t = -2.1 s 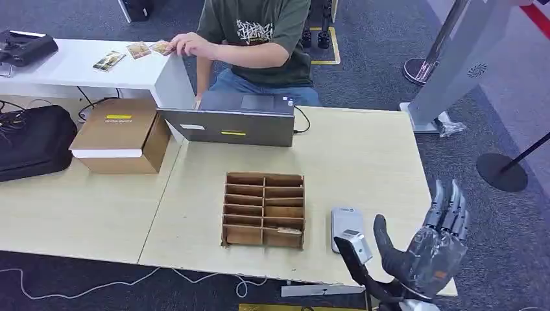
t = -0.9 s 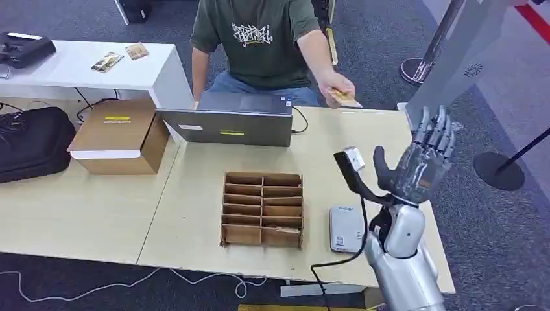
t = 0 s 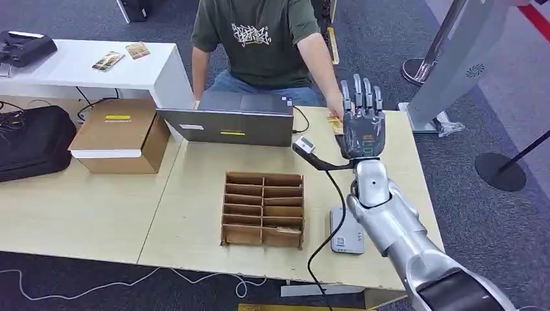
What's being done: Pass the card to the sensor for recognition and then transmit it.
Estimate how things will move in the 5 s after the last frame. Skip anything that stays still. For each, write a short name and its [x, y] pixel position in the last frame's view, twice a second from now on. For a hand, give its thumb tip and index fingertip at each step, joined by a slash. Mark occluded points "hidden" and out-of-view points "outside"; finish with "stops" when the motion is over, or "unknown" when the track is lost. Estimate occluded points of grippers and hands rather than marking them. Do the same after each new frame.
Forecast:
yellow-brown picture card: [337, 125] [334, 127] hidden hidden [334, 134] [349, 142] [366, 175] [369, 195] [369, 211] [364, 218] [359, 224]
five-fingered robot hand: [340, 136]/[344, 82] [338, 136]/[341, 85] [343, 131]/[343, 101] [346, 126]/[346, 112] [344, 134]/[348, 121] [359, 144]/[364, 134] [376, 177]/[382, 169] [379, 198]/[384, 190] [378, 215]/[383, 207] [373, 221]/[379, 213] [368, 227]/[374, 220]
human hand: [343, 118]/[336, 121] [340, 119]/[333, 122] [344, 117]/[336, 123] [347, 117]/[338, 126] [321, 115]/[321, 126] [310, 117]/[313, 125] stops

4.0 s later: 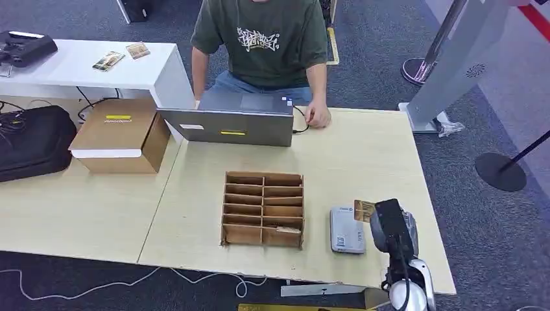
yellow-brown picture card: [369, 211] [364, 218] [359, 224] [354, 230] [380, 209] [407, 187] [399, 161] [391, 134] [386, 118] hidden hidden
five-fingered robot hand: [378, 215]/[383, 207] [373, 221]/[379, 213] [368, 227]/[374, 220] [363, 234]/[370, 226] [390, 216]/[397, 206] [416, 198]/[424, 186] [405, 169]/[412, 158] [393, 140]/[401, 130] [377, 114]/[382, 103] [353, 90]/[353, 77] [341, 81]/[339, 61]
human hand: [307, 119]/[310, 125] [307, 119]/[310, 125] [307, 119]/[310, 125] [307, 119]/[310, 125] [310, 117]/[313, 125] [313, 116]/[315, 125] [341, 114]/[339, 120] [369, 111]/[362, 116] [377, 101]/[367, 107] [354, 79]/[346, 91] [340, 66]/[333, 80]

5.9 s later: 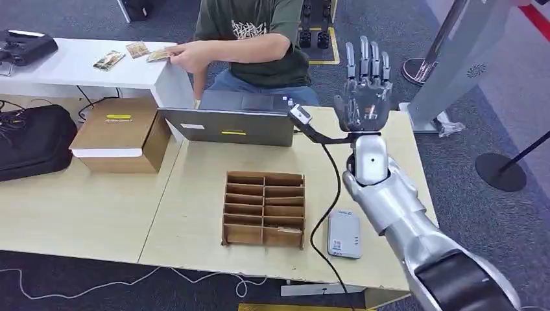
five-fingered robot hand: [338, 97]/[350, 44] [362, 137]/[395, 91] [377, 178]/[404, 131] [339, 228]/[353, 177] [306, 253]/[311, 200] [288, 252]/[291, 199] [283, 249]/[285, 197] [282, 249]/[282, 198] [281, 248]/[280, 199] [286, 247]/[283, 198] [293, 247]/[290, 200]
human hand: [167, 49]/[171, 58] [170, 56]/[173, 62] [167, 52]/[170, 59] [166, 53]/[170, 60] [166, 54]/[171, 62] [165, 55]/[171, 63] [192, 66]/[197, 74] [238, 86]/[242, 93] [284, 105]/[287, 112] [302, 113]/[305, 119] [302, 113]/[305, 119]

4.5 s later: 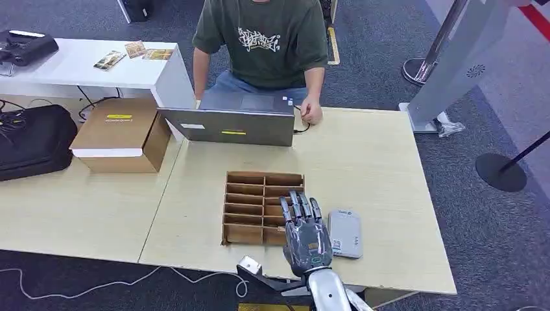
five-fingered robot hand: [286, 247]/[283, 198] [293, 247]/[290, 200] [299, 247]/[297, 201] [299, 246]/[303, 198] [300, 245]/[308, 196] [298, 248]/[308, 199] [293, 249]/[302, 199] [284, 246]/[290, 195] [279, 250]/[282, 201] [277, 254]/[277, 208] [278, 256]/[278, 210]

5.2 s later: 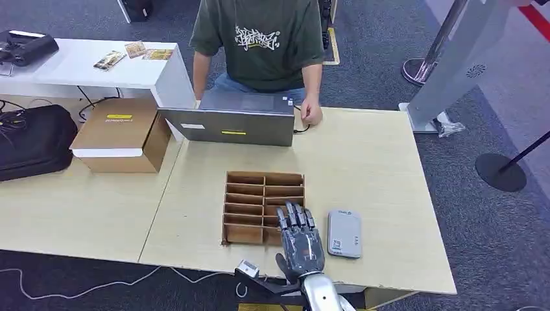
yellow-brown picture card: hidden [288, 232] [288, 232] hidden hidden [339, 198] [418, 212] [515, 216] [480, 151] [444, 86] hidden
five-fingered robot hand: [278, 255]/[279, 209] [280, 249]/[283, 204] [279, 250]/[280, 204] [283, 243]/[281, 218] [284, 240]/[281, 224] [317, 211]/[318, 198] [419, 219]/[425, 209] [523, 234]/[535, 225] [480, 162]/[494, 149] [437, 90]/[453, 73] [340, 47]/[347, 31]
human hand: [302, 115]/[305, 121] [302, 115]/[305, 121] [303, 116]/[306, 123] [302, 116]/[305, 123] [302, 116]/[305, 123] [302, 116]/[305, 123] [317, 108]/[315, 115] [342, 95]/[334, 104] [370, 83]/[362, 95] [398, 71]/[390, 86] [334, 45]/[329, 58]

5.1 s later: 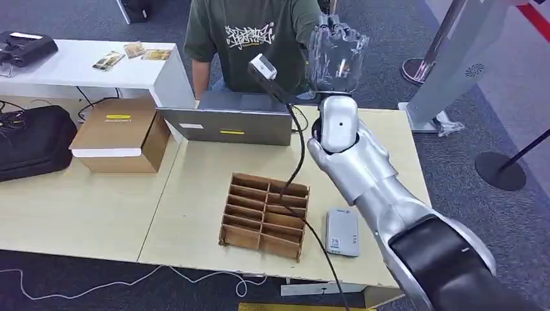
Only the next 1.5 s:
yellow-brown picture card: hidden [326, 36] [326, 36] [169, 36]
five-fingered robot hand: [318, 40]/[322, 25] [313, 46]/[310, 28] [310, 46]/[308, 29] [307, 69]/[308, 14]
human hand: [316, 40]/[313, 52] [308, 41]/[303, 55] [300, 40]/[298, 51] [174, 35]/[179, 42]

